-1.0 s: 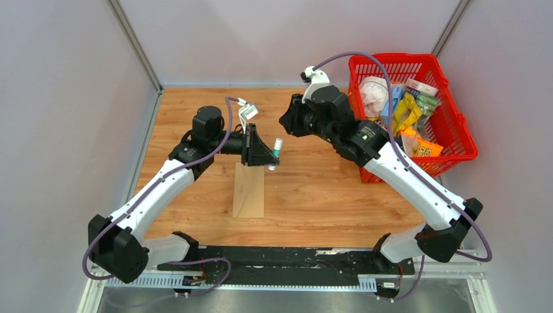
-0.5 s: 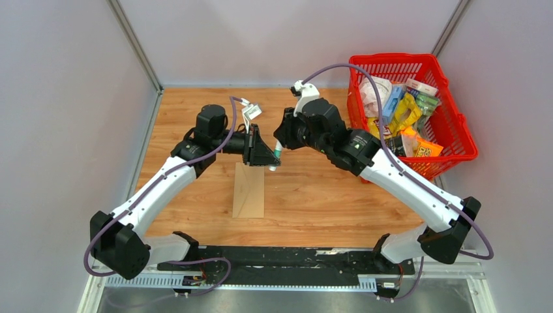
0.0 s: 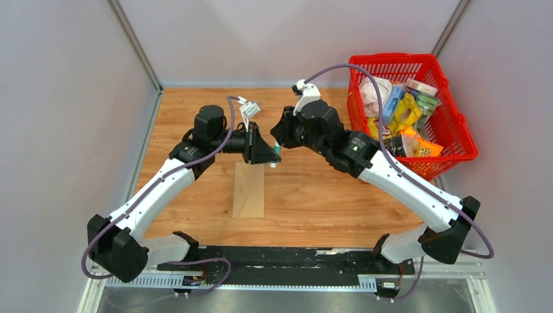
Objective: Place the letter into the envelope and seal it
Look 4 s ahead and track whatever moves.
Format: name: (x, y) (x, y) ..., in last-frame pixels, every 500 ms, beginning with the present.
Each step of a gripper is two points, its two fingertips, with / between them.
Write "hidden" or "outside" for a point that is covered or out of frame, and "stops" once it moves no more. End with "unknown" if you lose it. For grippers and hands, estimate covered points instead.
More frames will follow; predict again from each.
white and green glue stick: (276, 153) (275, 152) (274, 153) (274, 153) (277, 151) (286, 164) (287, 171) stops
robot's left gripper: (279, 155)/(280, 157) (278, 154)/(280, 155) (277, 154)/(278, 156) (277, 157)/(278, 158) (281, 155)/(282, 156) (285, 170)/(288, 170) (286, 176)/(289, 177) (281, 174)/(289, 177) (283, 167)/(293, 172)
robot's right gripper: (271, 133)/(274, 132) (270, 133)/(273, 132) (268, 134)/(271, 134) (269, 137)/(272, 136) (269, 134)/(283, 132) (310, 115)/(329, 116) (313, 129)/(332, 130) stops

